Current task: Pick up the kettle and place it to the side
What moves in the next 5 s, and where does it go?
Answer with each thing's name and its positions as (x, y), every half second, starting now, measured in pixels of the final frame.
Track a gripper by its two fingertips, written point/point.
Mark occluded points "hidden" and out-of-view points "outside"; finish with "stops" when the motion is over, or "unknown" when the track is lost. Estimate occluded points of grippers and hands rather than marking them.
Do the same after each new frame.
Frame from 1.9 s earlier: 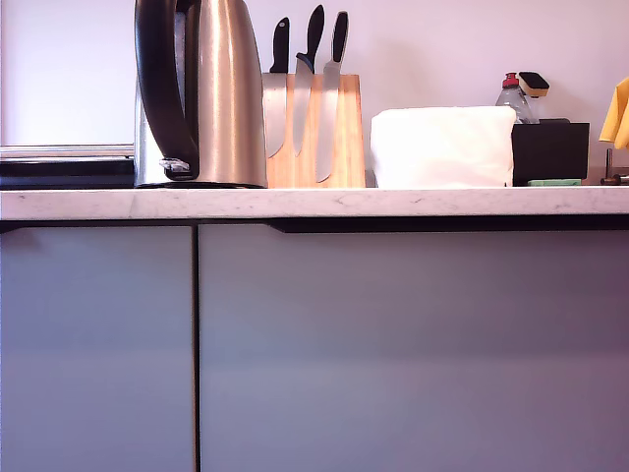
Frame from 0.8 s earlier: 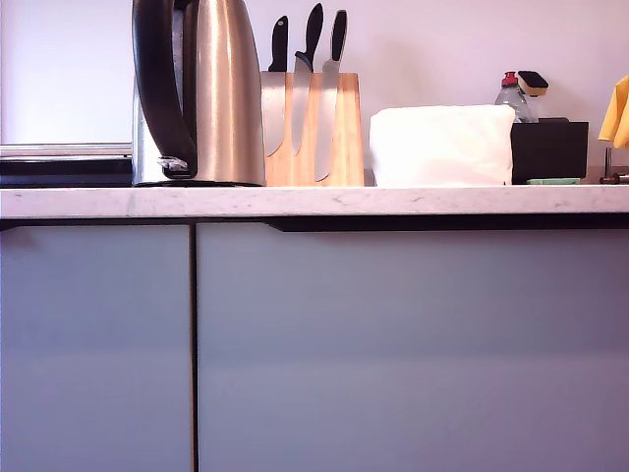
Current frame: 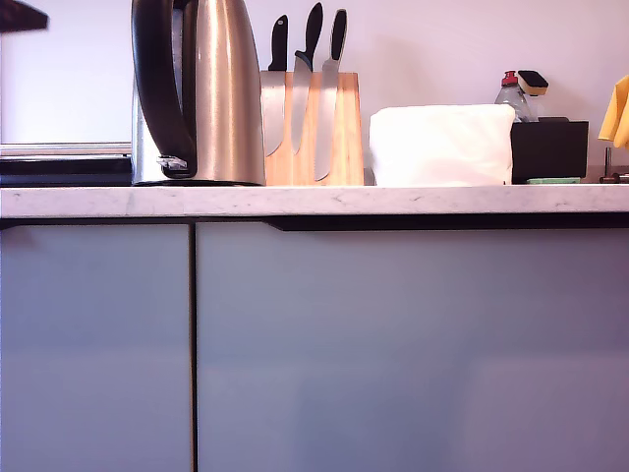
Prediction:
stainless steel kettle: (199, 88) (199, 88) (199, 88) (202, 87) (200, 87) (200, 86) (198, 83) (197, 80) (196, 77) (199, 77) (202, 74)
left gripper: (55, 0)/(47, 21) (108, 32)/(97, 60) (159, 48)/(149, 78) (176, 65)/(169, 89) (193, 77)/(179, 89) (195, 86)/(182, 92) (192, 81)/(181, 85) (190, 76)/(180, 79) (190, 73)/(180, 74) (196, 72)/(186, 74) (203, 69)/(191, 71)
right gripper: outside outside (198, 16)/(208, 0) (174, 30)/(189, 12) (165, 35)/(180, 29) (165, 34)/(179, 30) (163, 28)/(177, 24) (161, 22)/(176, 18) (162, 17)/(176, 13) (167, 14)/(181, 10) (172, 12)/(185, 8)

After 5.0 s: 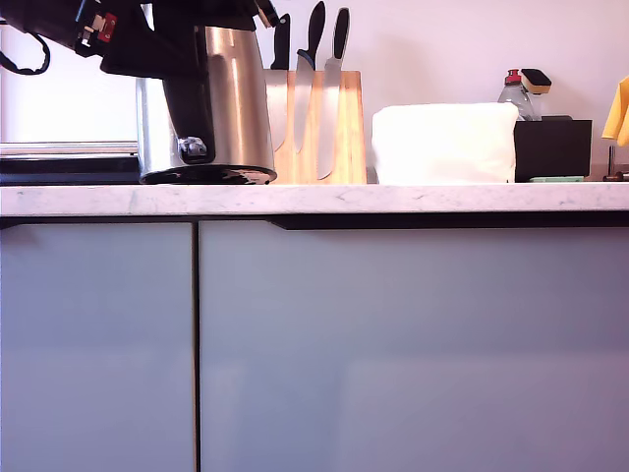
stainless steel kettle: (201, 76) (204, 57) (227, 47) (264, 47) (303, 50) (366, 64) (397, 78) (414, 80) (423, 84) (426, 90) (427, 93)
left gripper: (202, 71)/(191, 73) (205, 50)/(193, 52) (234, 35)/(220, 37) (281, 32)/(265, 34) (329, 33)/(313, 35) (399, 45)/(381, 47) (431, 63)/(413, 63) (441, 70)/(421, 70) (441, 79)/(423, 80) (410, 95)/(406, 94) (358, 99)/(361, 93)
right gripper: (172, 12)/(185, 8) outside outside outside outside outside outside outside (425, 18)/(413, 4) (438, 30)/(420, 8) (453, 31)/(434, 9)

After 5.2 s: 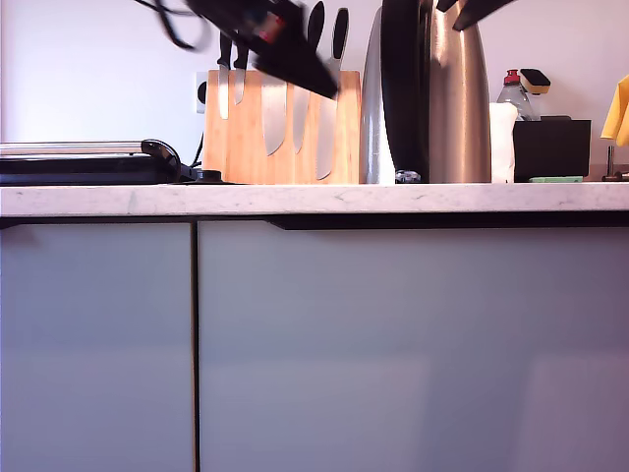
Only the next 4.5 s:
left gripper: (335, 95)/(338, 88) outside (193, 17)/(198, 10) (166, 16)/(172, 9) outside (56, 41)/(61, 34) (14, 59)/(20, 51) outside outside outside
right gripper: (457, 28)/(440, 8) (446, 18)/(440, 12) (462, 29)/(456, 26) outside outside outside outside outside outside outside

